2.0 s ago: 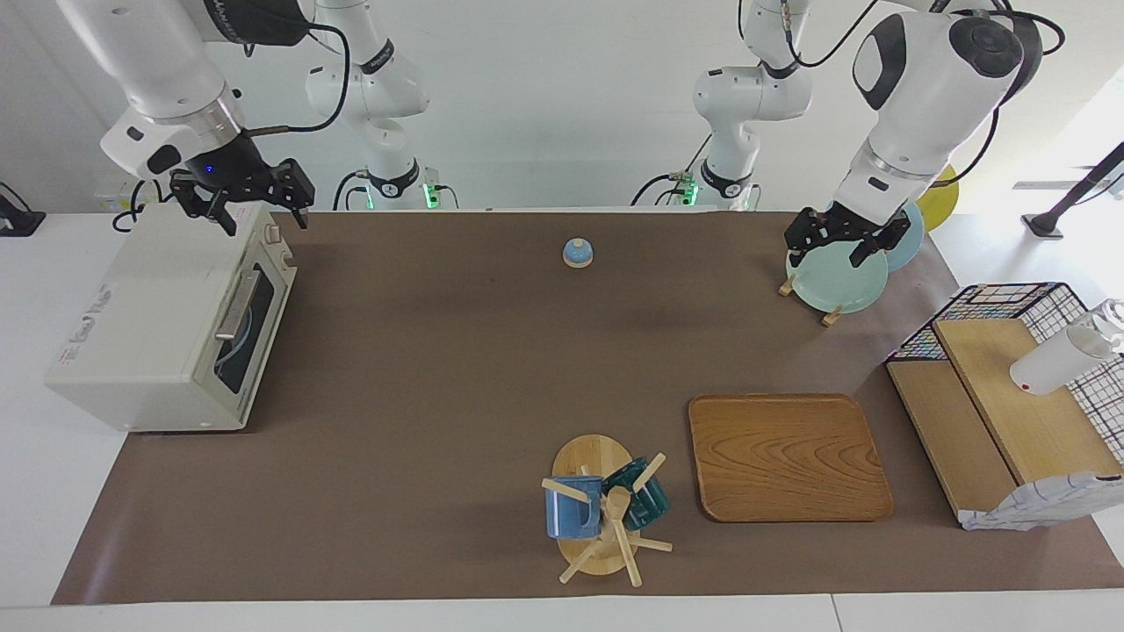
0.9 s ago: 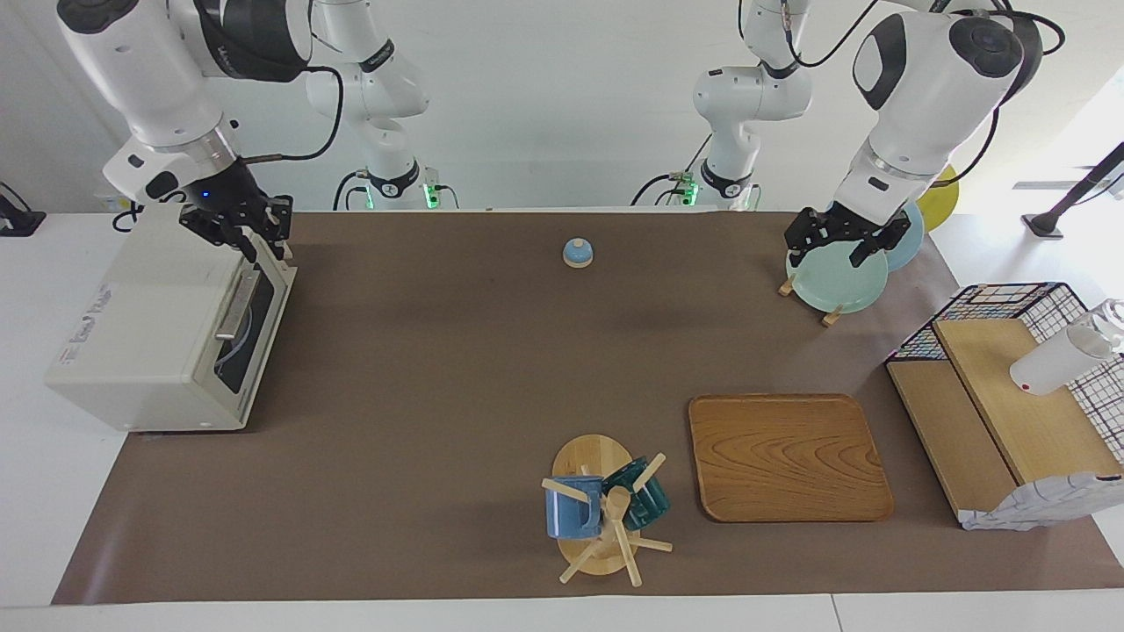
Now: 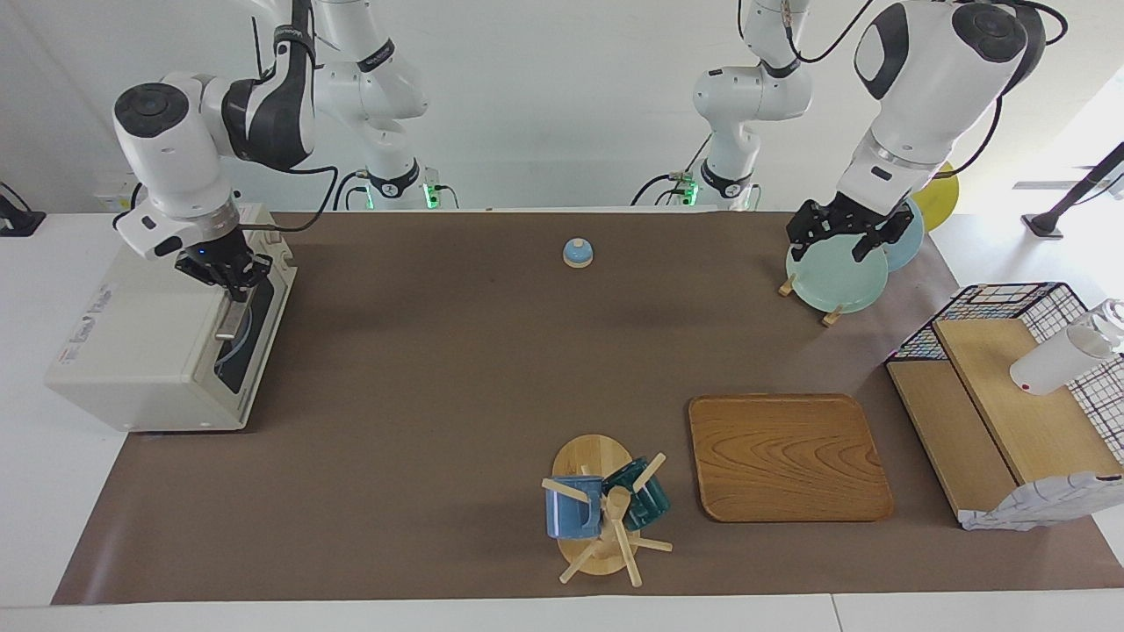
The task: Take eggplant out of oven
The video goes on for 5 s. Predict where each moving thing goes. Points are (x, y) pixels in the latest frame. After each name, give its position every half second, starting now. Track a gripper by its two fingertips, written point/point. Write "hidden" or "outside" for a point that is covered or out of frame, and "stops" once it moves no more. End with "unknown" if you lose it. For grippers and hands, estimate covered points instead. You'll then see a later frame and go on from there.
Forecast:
oven door with glass window: (251, 323) (253, 323) (267, 326) (291, 338) (305, 351) stops
light blue plate: (248, 332) (248, 332) (248, 332) (248, 332) (248, 332) (248, 332) (248, 332) (248, 332) (248, 332) (249, 332) (290, 333)
dark purple eggplant: hidden hidden (249, 332) (249, 332) (249, 332) (249, 332) (249, 332) (249, 332) (249, 332) (251, 331) (277, 337)
robot's left gripper: (796, 258)/(853, 257) (797, 258)/(853, 257) (801, 258)/(857, 257) (801, 258)/(857, 257) (802, 260)/(858, 259) (797, 260)/(854, 260) (768, 259)/(825, 261) (734, 264)/(789, 265) stops
robot's right gripper: (239, 296)/(240, 296) (247, 300)/(247, 300) (285, 315)/(285, 315) (338, 348)/(338, 348) (356, 369)/(357, 369) (363, 354)/(367, 354) (297, 317)/(318, 319) (298, 321)/(317, 323) (292, 329)/(312, 329) (302, 328)/(310, 328) (322, 323)/(324, 323)

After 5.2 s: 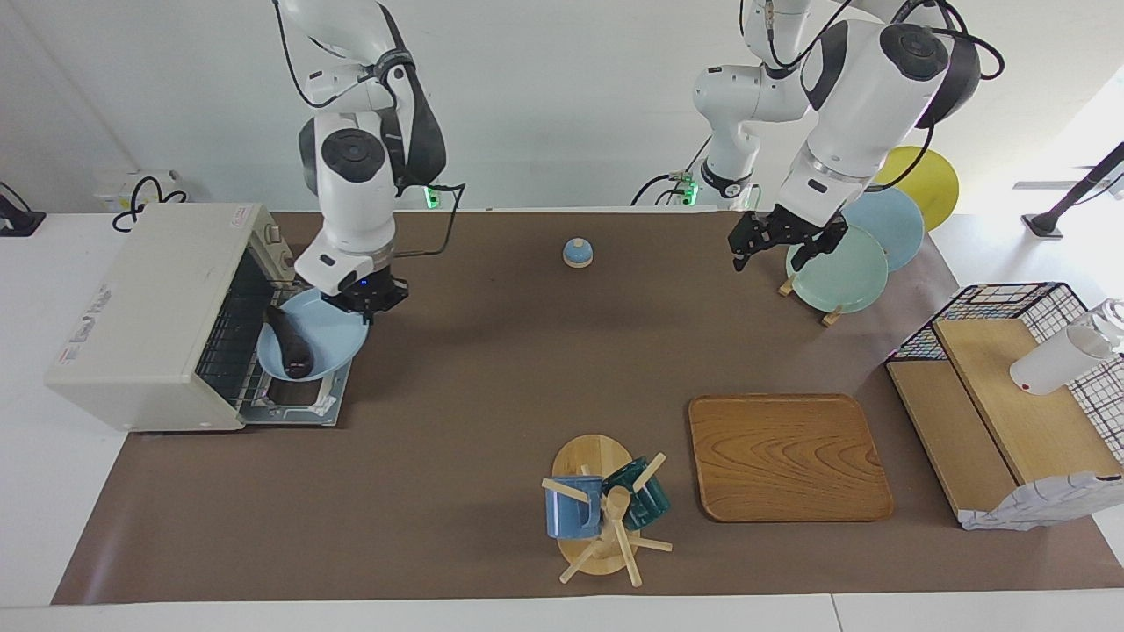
oven door with glass window: (307, 355) (307, 355) (307, 355) (307, 355) (307, 355) (307, 355) (307, 355) (306, 352) (292, 340) (265, 325) (253, 323)
light blue plate: (311, 334) (460, 332) (562, 346) stops
dark purple eggplant: (290, 341) (439, 336) (544, 346) (558, 348) (565, 346) (564, 348) (564, 348) (563, 349) (565, 350) (585, 353) (665, 378)
robot's left gripper: (738, 269)/(791, 268) (776, 281)/(828, 277) (803, 290)/(854, 284) (801, 293)/(852, 287) (741, 297)/(794, 294) (607, 333)/(654, 324) (551, 348)/(594, 337) (535, 353)/(575, 339) (549, 353)/(564, 348) (557, 356)/(571, 351) (645, 376)/(661, 372)
robot's right gripper: (368, 321)/(369, 321) (512, 323)/(513, 323) (606, 342)/(607, 342) (597, 344)/(612, 345) (485, 341)/(492, 341) (397, 345)/(401, 345) (362, 354)/(367, 354) (355, 354)/(361, 354) (339, 338)/(345, 338) (262, 305)/(271, 305) (251, 274)/(264, 273)

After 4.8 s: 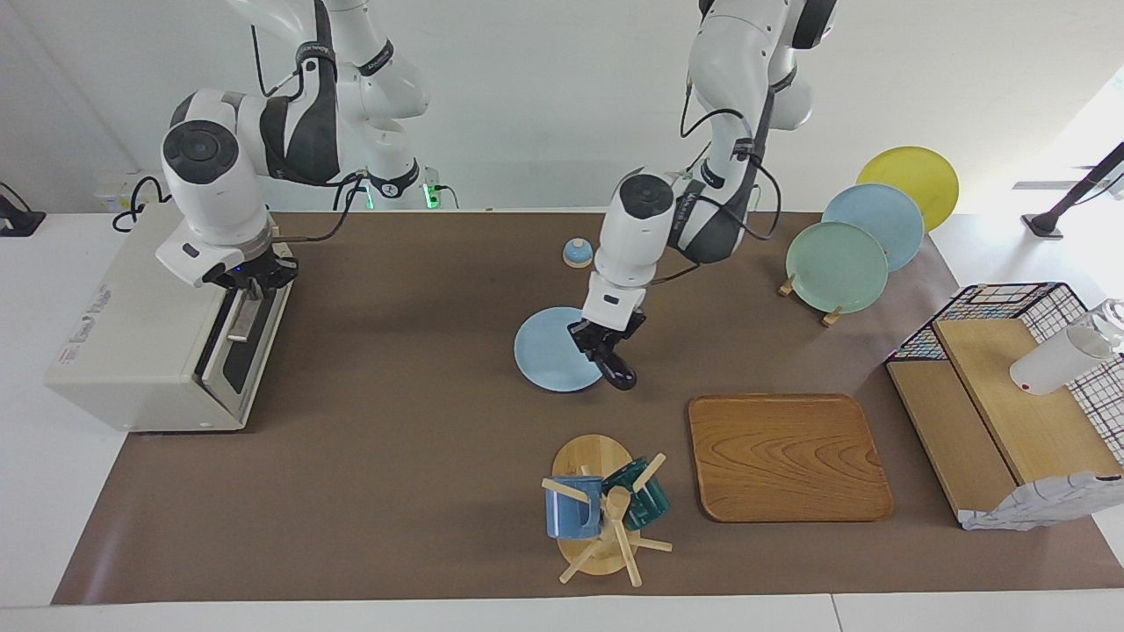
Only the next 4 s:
dark purple eggplant: (606, 356) (730, 405) (811, 457) (816, 470) (806, 470) stops
robot's left gripper: (589, 361)/(604, 356) (714, 402)/(731, 399) (797, 454)/(813, 451) (794, 464)/(810, 461) (784, 462)/(827, 457) (820, 350)/(876, 344) (814, 251)/(871, 246) (793, 257)/(848, 252) (794, 245)/(850, 240)
robot's right gripper: (254, 293)/(265, 293) (250, 259)/(266, 259) (254, 259)/(286, 257) (245, 252)/(307, 248) (231, 249)/(292, 248) (230, 240)/(291, 238) stops

